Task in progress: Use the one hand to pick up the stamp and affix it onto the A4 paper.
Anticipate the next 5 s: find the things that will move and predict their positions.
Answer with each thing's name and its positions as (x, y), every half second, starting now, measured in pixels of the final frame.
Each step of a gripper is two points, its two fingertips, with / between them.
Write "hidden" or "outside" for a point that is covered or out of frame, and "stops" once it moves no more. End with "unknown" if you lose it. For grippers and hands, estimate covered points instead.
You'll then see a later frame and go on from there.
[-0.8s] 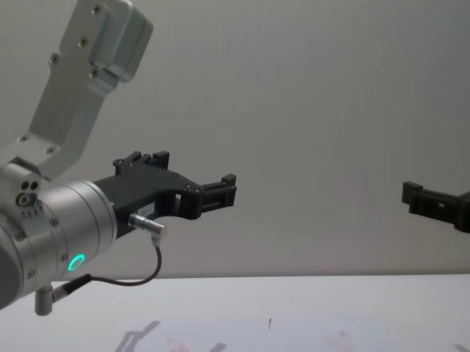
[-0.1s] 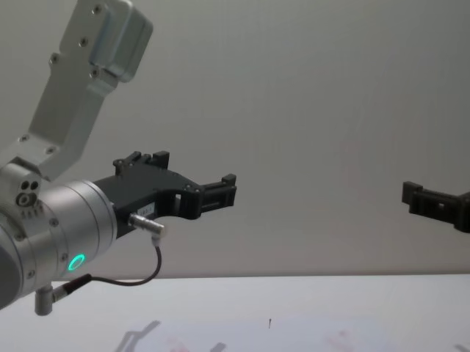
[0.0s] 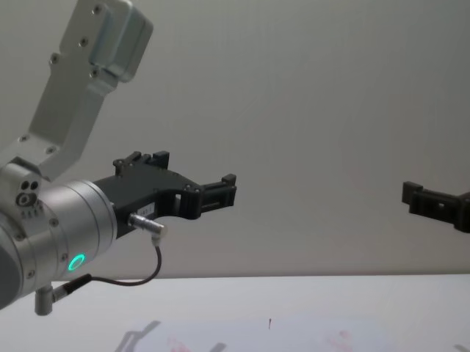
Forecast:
wooden block stamp: hidden hidden hidden hidden hidden hidden hidden hidden hidden (469, 318) (397, 289)
right gripper: (408, 192)/(469, 175) (408, 192)/(469, 175) (427, 220)/(469, 202) (437, 235)/(469, 217) outside outside outside outside outside outside (396, 282)/(415, 274)

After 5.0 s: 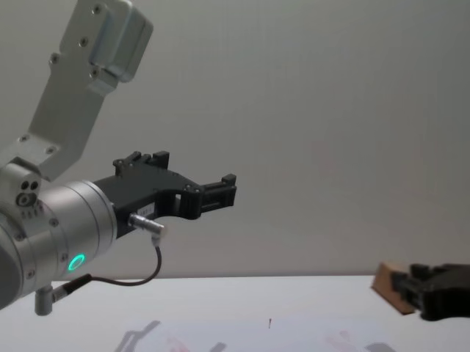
wooden block stamp: (397, 289) (382, 316) (367, 343) (368, 327) (391, 278) (415, 228) (460, 288) hidden hidden hidden hidden
right gripper: (396, 282)/(415, 274) (383, 313)/(403, 308) (369, 344)/(390, 343) (364, 342)/(389, 335) (387, 294)/(411, 286) (409, 245)/(433, 236) outside outside outside outside outside

